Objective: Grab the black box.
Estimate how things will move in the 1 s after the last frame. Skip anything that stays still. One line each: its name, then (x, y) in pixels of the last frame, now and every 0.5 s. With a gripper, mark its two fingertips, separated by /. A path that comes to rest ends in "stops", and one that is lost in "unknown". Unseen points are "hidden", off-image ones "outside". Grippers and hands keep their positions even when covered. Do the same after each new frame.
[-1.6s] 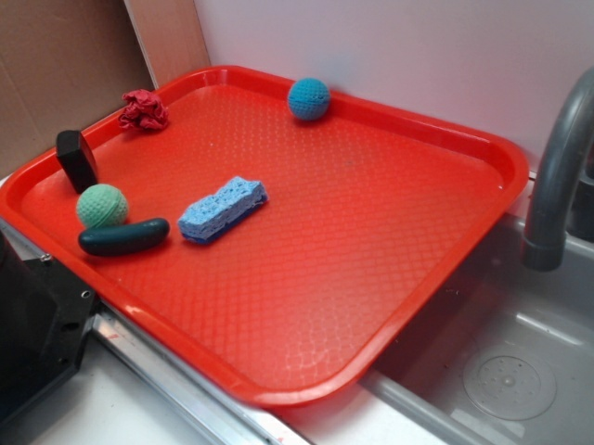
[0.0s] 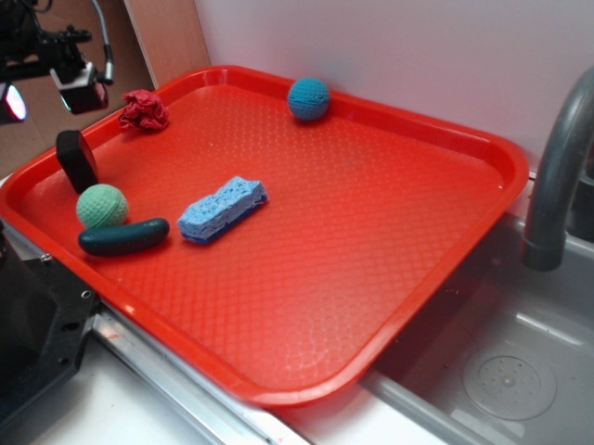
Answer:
black box: (77, 162) (77, 162) (69, 143)
robot's right gripper: (17, 118)/(85, 107) (46, 168)/(107, 153) (64, 180)/(106, 174)

